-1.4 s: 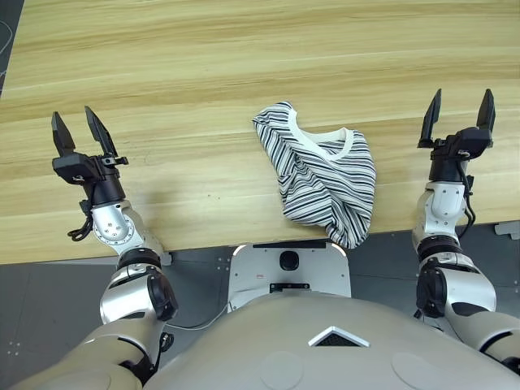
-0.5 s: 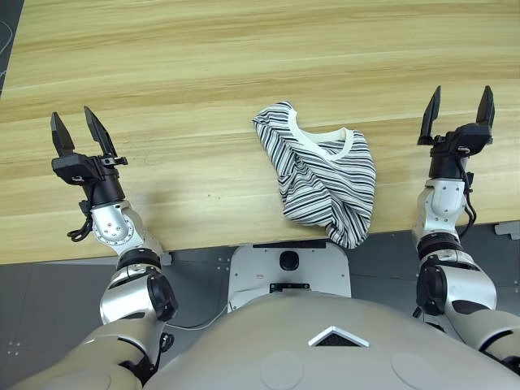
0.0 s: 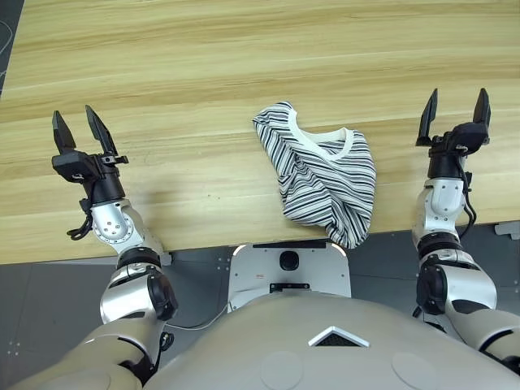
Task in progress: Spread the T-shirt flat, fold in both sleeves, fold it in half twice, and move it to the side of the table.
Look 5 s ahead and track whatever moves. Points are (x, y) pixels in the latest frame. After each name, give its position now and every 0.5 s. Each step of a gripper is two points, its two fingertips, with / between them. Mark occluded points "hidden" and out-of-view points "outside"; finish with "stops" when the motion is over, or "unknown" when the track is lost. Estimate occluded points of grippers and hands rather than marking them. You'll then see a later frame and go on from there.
black-and-white striped T-shirt: (323, 173) (323, 173) (323, 173) (323, 173) (323, 171) (322, 163) (320, 171) stops
left gripper: (56, 110)/(87, 105) (86, 64)/(120, 62) (116, 18)/(153, 19) (128, 0)/(166, 4) (128, 0)/(165, 6) (116, 0)/(157, 1) (225, 90)/(239, 113) (249, 131)/(251, 163) (250, 117)/(249, 149) (257, 119)/(252, 145) (259, 132)/(258, 136)
right gripper: (436, 88)/(483, 88) (396, 108)/(431, 97) (356, 128)/(379, 106) (342, 138)/(356, 116) (345, 138)/(353, 122) (346, 111)/(349, 103) (329, 163)/(329, 158) (322, 177)/(322, 172) (320, 174)/(320, 169) (318, 172)/(318, 167) (314, 171)/(314, 165)

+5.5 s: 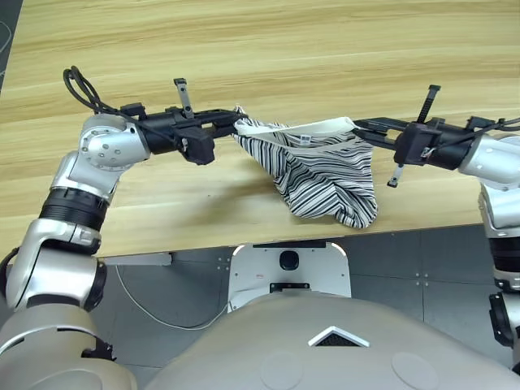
black-and-white striped T-shirt: (319, 167) (308, 140) (298, 123) (290, 127) (286, 139) (283, 150) (283, 159) (284, 160) (286, 161) (291, 159) (297, 157)
left gripper: (248, 116)/(245, 122) (240, 79)/(239, 85) (252, 111)/(251, 117) (274, 197)/(272, 203) (265, 208)/(262, 217) (257, 220)/(252, 230) (244, 216)/(239, 237) (257, 64)/(266, 97) (269, 132)/(270, 157) (247, 153)/(246, 177) (217, 146)/(218, 173)
right gripper: (352, 129)/(353, 122) (355, 86)/(356, 80) (341, 123)/(342, 117) (319, 219)/(318, 213) (321, 223)/(318, 214) (322, 228)/(319, 216) (346, 251)/(339, 229) (325, 156)/(327, 124) (307, 146)/(310, 118) (315, 142)/(316, 115) (329, 132)/(328, 105)

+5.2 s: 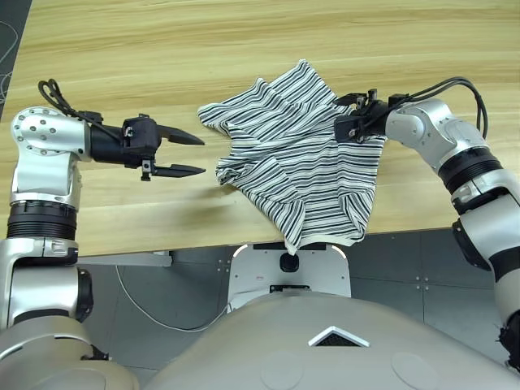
black-and-white striped T-shirt: (300, 156) (298, 156) (295, 159) (294, 159) (293, 158) (284, 152) (283, 152) (282, 153) (274, 149) (277, 144) (276, 144)
left gripper: (205, 144)/(206, 171) (277, 156)/(277, 182) (225, 224)/(219, 246) (261, 203)/(256, 226) (285, 186)/(281, 209) (233, 194)/(231, 219) (222, 132)/(230, 158) (225, 170)/(220, 194) (180, 164)/(183, 188) (153, 159)/(162, 178) (206, 93)/(214, 127)

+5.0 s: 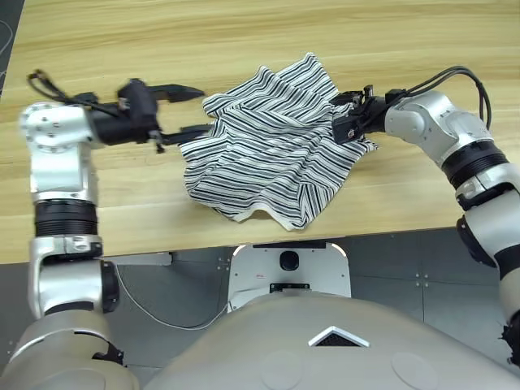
black-and-white striped T-shirt: (276, 144) (275, 147) (275, 147) (275, 147) (288, 146) (302, 150) (279, 146) (270, 143) (236, 135) (224, 132) (221, 132)
left gripper: (206, 93)/(214, 127) (232, 39)/(246, 58) (234, 49)/(249, 67) (236, 59)/(252, 75) (253, 0)/(273, 0) (255, 66)/(261, 86) (236, 82)/(240, 109) (223, 84)/(228, 112) (184, 92)/(191, 121) (183, 47)/(191, 72) (199, 20)/(206, 41)
right gripper: (331, 128)/(329, 102) (308, 96)/(305, 62) (297, 144)/(293, 115) (286, 192)/(281, 169) (316, 199)/(310, 180) (345, 193)/(335, 171) (326, 159)/(316, 128) (359, 208)/(347, 186) (355, 200)/(344, 179) (324, 160)/(320, 136) (298, 126)/(298, 98)

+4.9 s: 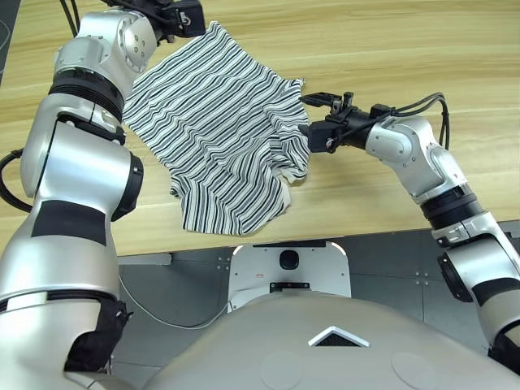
black-and-white striped T-shirt: (221, 132) (221, 132) (221, 132) (242, 137) (262, 143) (283, 149) (278, 153) (274, 157) (270, 161) stops
left gripper: (192, 0)/(200, 20) (230, 101)/(230, 123) (267, 202)/(261, 225) (259, 199)/(252, 222) (251, 196)/(244, 219) (242, 193)/(236, 216) (243, 195)/(237, 219) (244, 197)/(239, 223) (244, 151)/(246, 184) (158, 179)/(177, 194) (167, 210)/(185, 219)
right gripper: (297, 127)/(298, 99) (298, 121)/(299, 95) (299, 116)/(299, 90) (317, 136)/(318, 111) (335, 157)/(336, 132) (353, 177)/(355, 153) (345, 170)/(351, 146) (337, 163)/(346, 140) (328, 156)/(341, 133) (323, 159)/(340, 140) (319, 154)/(336, 135)

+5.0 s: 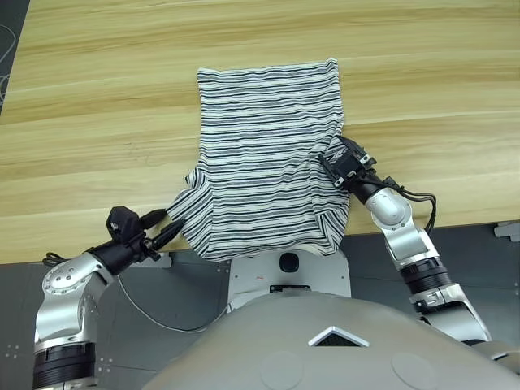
left gripper: (167, 210)/(185, 219) (175, 201)/(192, 208) (183, 194)/(197, 200) (192, 189)/(200, 192) (219, 202)/(225, 205) (222, 198)/(228, 206) (231, 180)/(243, 206) (213, 67)/(262, 110) (134, 77)/(187, 99) (177, 128)/(219, 149) (197, 136)/(232, 159)
right gripper: (319, 154)/(336, 135) (329, 143)/(348, 121) (334, 139)/(354, 116) (336, 139)/(356, 116) (335, 141)/(355, 117) (329, 139)/(348, 116) (329, 138)/(349, 116) (328, 134)/(349, 112) (334, 134)/(354, 111) (336, 140)/(356, 119) (333, 141)/(353, 120)

